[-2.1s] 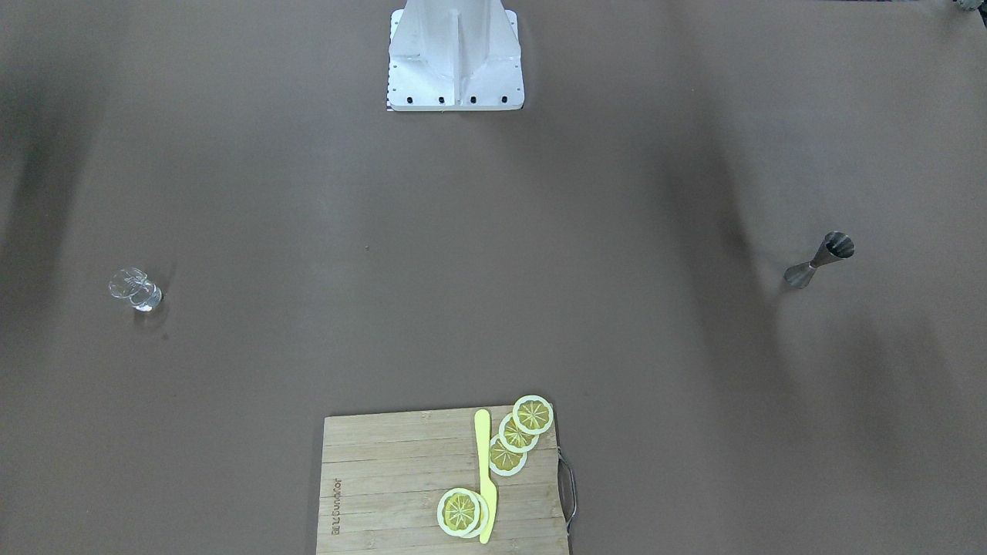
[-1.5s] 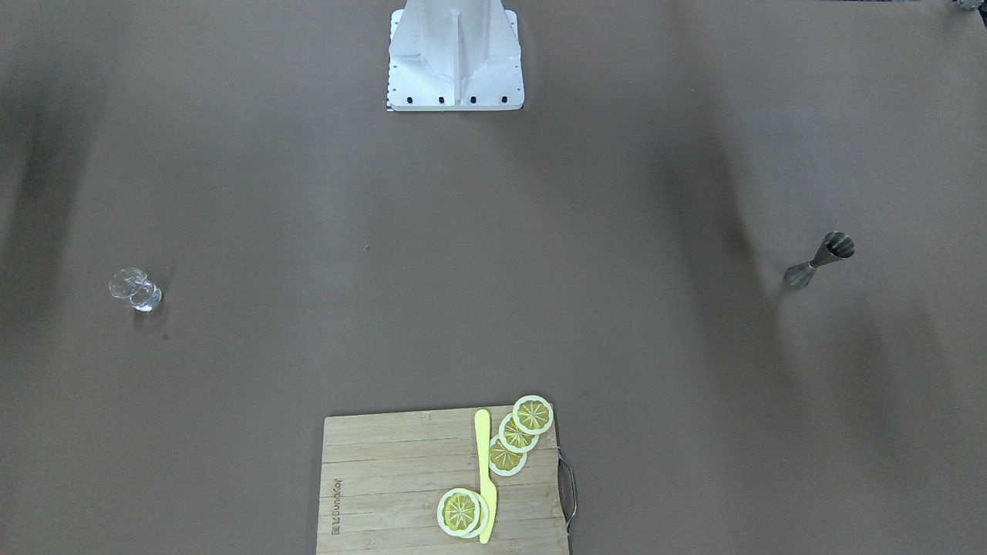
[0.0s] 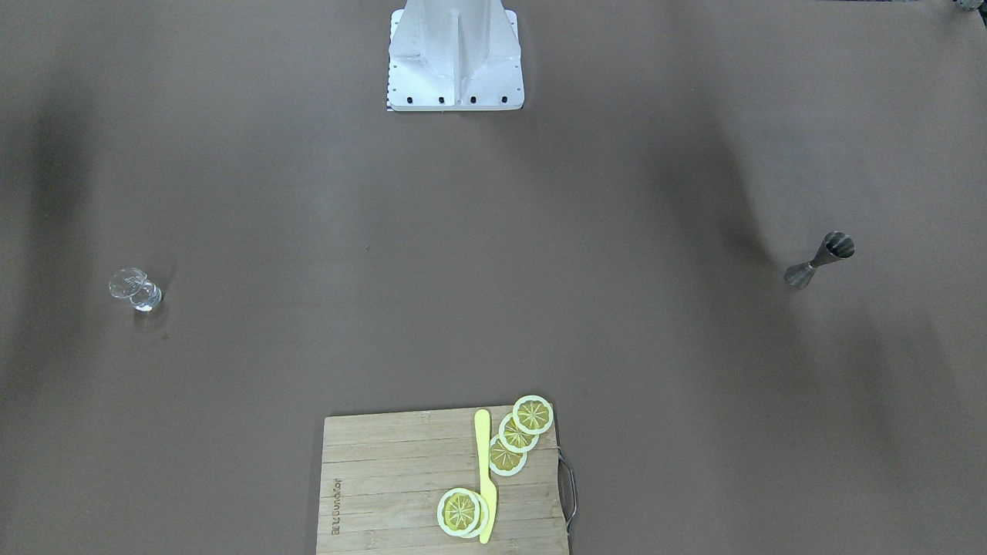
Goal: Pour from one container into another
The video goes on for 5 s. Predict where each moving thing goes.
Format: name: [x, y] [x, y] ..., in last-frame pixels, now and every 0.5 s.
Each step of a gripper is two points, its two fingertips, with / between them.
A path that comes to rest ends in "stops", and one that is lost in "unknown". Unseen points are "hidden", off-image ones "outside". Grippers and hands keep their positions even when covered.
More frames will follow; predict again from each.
robot's left gripper: outside outside outside outside/[973, 254] [968, 272]/[911, 249] [887, 241]/[838, 218] [852, 240]/[803, 219] [820, 232]/[770, 215] [848, 241]/[795, 233] [867, 250]/[812, 251] [855, 257]/[801, 258]
robot's right gripper: outside [5, 184]/outside [56, 161]/outside [71, 160]/[17, 203] [49, 167]/outside [31, 183]/outside [34, 219]/outside [66, 240]/[29, 286] [87, 252]/[56, 300] [101, 261]/[74, 311] [114, 261]/[91, 311]

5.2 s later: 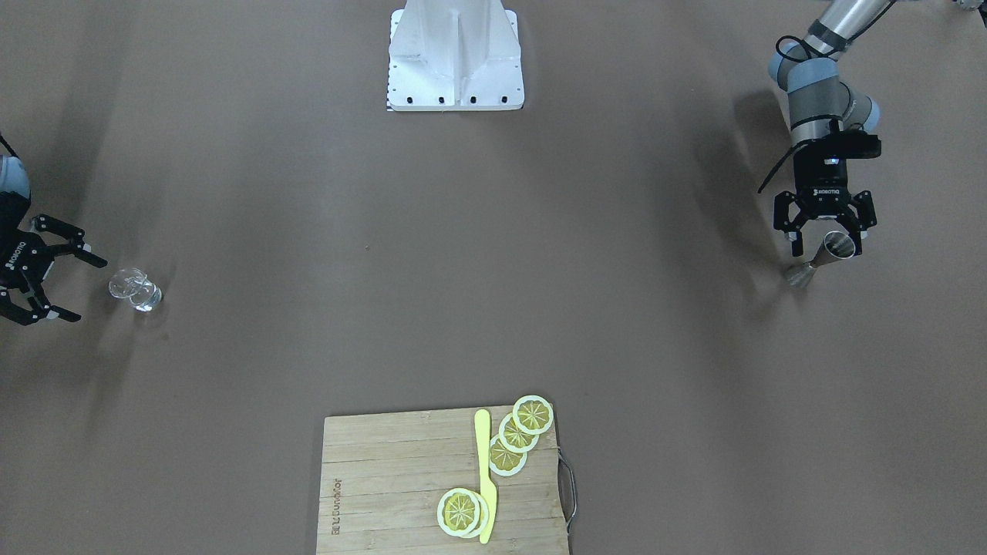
small clear glass measuring cup: [136, 290] [136, 290] [136, 290] [136, 290] [136, 290] [135, 291] [133, 293] [119, 298] [106, 300] [102, 307] [102, 310]
robot's left gripper: [856, 262]/[802, 264] [858, 266]/[804, 270] [867, 265]/[816, 273] [866, 265]/[814, 276] [858, 265]/[808, 275] [853, 266]/[802, 277] [847, 267]/[800, 277] [845, 268]/[799, 278] [833, 278]/[816, 282] [831, 280]/[820, 282] [815, 294]/[803, 296]
robot's right gripper: [123, 258]/[101, 308] [138, 257]/[120, 306] [144, 268]/[126, 316] [151, 269]/[135, 316] [158, 271]/[144, 313] [162, 275]/[151, 310] [162, 279]/[154, 305] [147, 283]/[138, 310] [136, 284]/[126, 313] [143, 284]/[133, 314] [143, 296]/[130, 329]

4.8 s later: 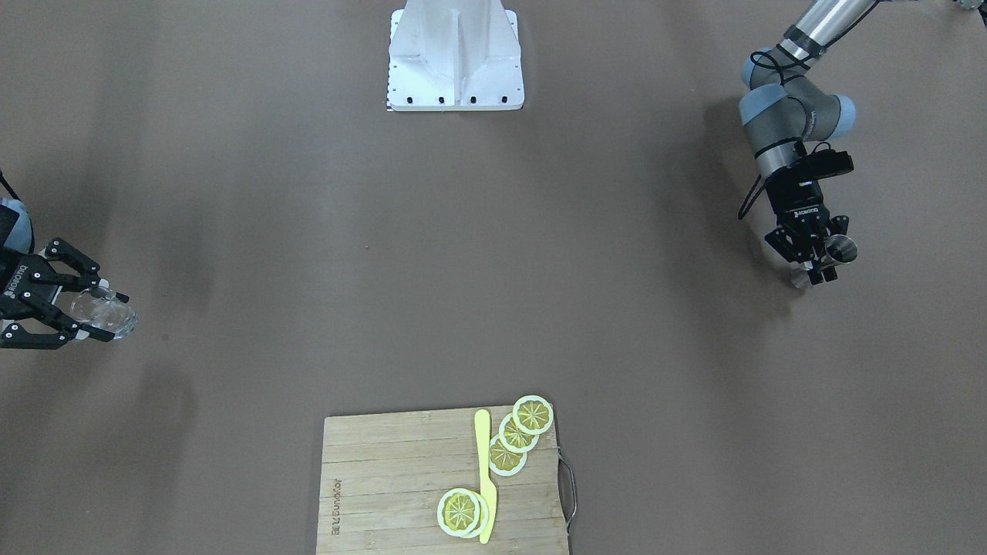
small clear glass measuring cup: [102, 311] [102, 307] [118, 275] [144, 226] [149, 211] [148, 229] [147, 245] [151, 242] [162, 232] [173, 221] [199, 217]
steel double-cone jigger: [825, 262] [775, 278] [688, 283] [579, 282] [517, 278] [461, 262] [405, 249] [354, 249] [335, 240] [316, 232] [319, 232]
robot's left gripper: [828, 285]/[817, 288] [775, 306]/[762, 306] [675, 322]/[660, 320] [584, 318]/[567, 314] [522, 318]/[506, 312] [467, 299]/[453, 292] [405, 286]/[393, 278] [346, 285]/[335, 277] [309, 274]/[299, 265] [312, 266]/[300, 257] [323, 268]/[311, 259]
robot's right gripper: [140, 295]/[128, 327] [145, 287]/[130, 323] [159, 247]/[142, 284] [186, 203]/[170, 241] [194, 182]/[177, 219] [187, 209]/[171, 246] [186, 220]/[174, 258] [184, 218]/[177, 257] [190, 212]/[183, 252] [202, 198]/[196, 237] [248, 187]/[247, 224]

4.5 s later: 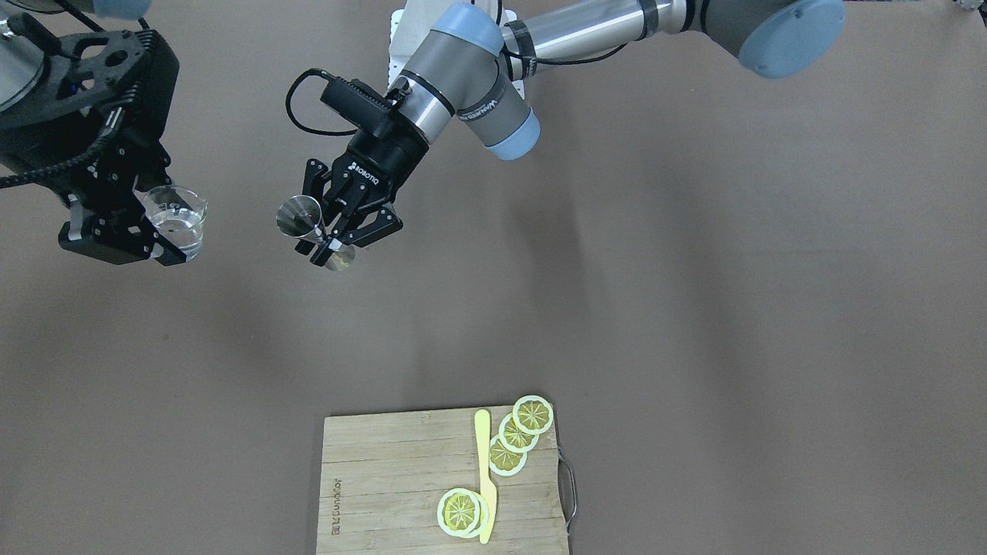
small clear glass measuring cup: [174, 220] [201, 217] [228, 213] [239, 213] [237, 217] [235, 221] [246, 223] [264, 229] [273, 229] [275, 224] [275, 219]
steel double-cone jigger: [315, 231] [320, 233] [325, 234] [327, 235] [328, 235] [328, 236] [328, 236] [334, 236] [337, 235] [341, 236] [346, 237]
robot's left gripper: [312, 266]/[300, 257] [323, 268]/[311, 259] [324, 268]/[312, 259] [325, 269]/[313, 260] [325, 270]/[313, 261] [326, 270]/[313, 261] [326, 269]/[314, 260] [331, 270]/[319, 261] [333, 269]/[321, 260] [334, 269]/[322, 260] [351, 276]/[339, 268]
robot's right gripper: [204, 196]/[198, 236] [249, 187]/[248, 224] [253, 189]/[253, 226] [254, 183]/[257, 220] [259, 183]/[265, 221] [246, 189]/[255, 228] [252, 188]/[264, 226] [270, 194]/[283, 233] [274, 193]/[288, 233] [279, 185]/[293, 224] [271, 174]/[285, 214]

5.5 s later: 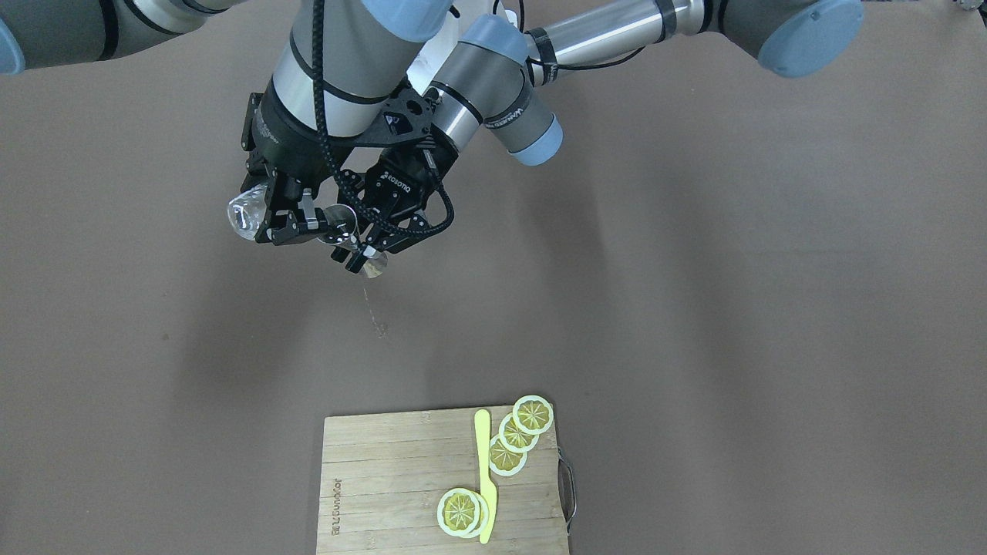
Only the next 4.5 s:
small clear glass measuring cup: [276, 214] [268, 213] [261, 212] [253, 211] [220, 214] [186, 216] [168, 230] [165, 259] [166, 304] [161, 312]
steel double-cone jigger: [350, 239] [348, 238] [346, 237] [344, 236] [403, 232] [463, 228] [557, 217] [684, 196] [803, 165] [845, 162]
robot's left gripper: [348, 273]/[336, 265] [345, 271]/[333, 262] [343, 270]/[331, 261] [342, 270]/[330, 261] [360, 275]/[348, 266] [439, 266]/[427, 257] [545, 253]/[533, 245] [673, 228]/[661, 222] [792, 195]/[779, 189] [841, 190]/[829, 185]
robot's right gripper: [269, 173]/[284, 213] [269, 176]/[285, 215] [275, 174]/[293, 212] [263, 174]/[279, 211] [194, 174]/[203, 212] [184, 185]/[188, 220] [186, 207]/[188, 239] [192, 240]/[194, 270] [195, 288]/[196, 317] [188, 301]/[187, 328]

